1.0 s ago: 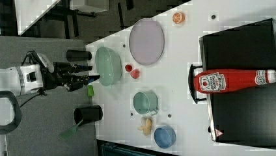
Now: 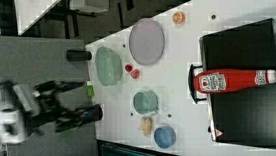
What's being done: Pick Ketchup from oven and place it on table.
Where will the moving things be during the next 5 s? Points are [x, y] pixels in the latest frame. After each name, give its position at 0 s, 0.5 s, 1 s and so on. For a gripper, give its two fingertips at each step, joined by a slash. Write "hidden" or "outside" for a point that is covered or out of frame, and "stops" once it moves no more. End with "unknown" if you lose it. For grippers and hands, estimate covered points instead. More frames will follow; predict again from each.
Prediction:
red ketchup bottle: [233, 81] [233, 81] [233, 81] [233, 81] [233, 78] [233, 75] [214, 73] [180, 71] [146, 69] [142, 76] [157, 82]
black robot gripper: [85, 84]/[96, 111] [125, 80]/[133, 105] [166, 76]/[169, 98] [206, 72]/[206, 92] [208, 70]/[209, 91] [207, 69]/[211, 90] [191, 69]/[198, 87] [164, 71]/[173, 84] [136, 72]/[148, 80] [134, 80]/[147, 84] [145, 85]/[158, 91]

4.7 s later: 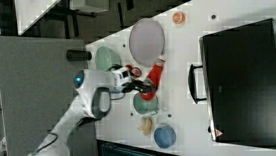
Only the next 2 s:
red ketchup bottle: [152, 81] [161, 82] [170, 83] [173, 83] [173, 83]
black robot gripper: [144, 85]/[157, 90] [146, 84]/[159, 92] [149, 84]/[161, 94] [116, 79]/[128, 93] [79, 74]/[91, 91]

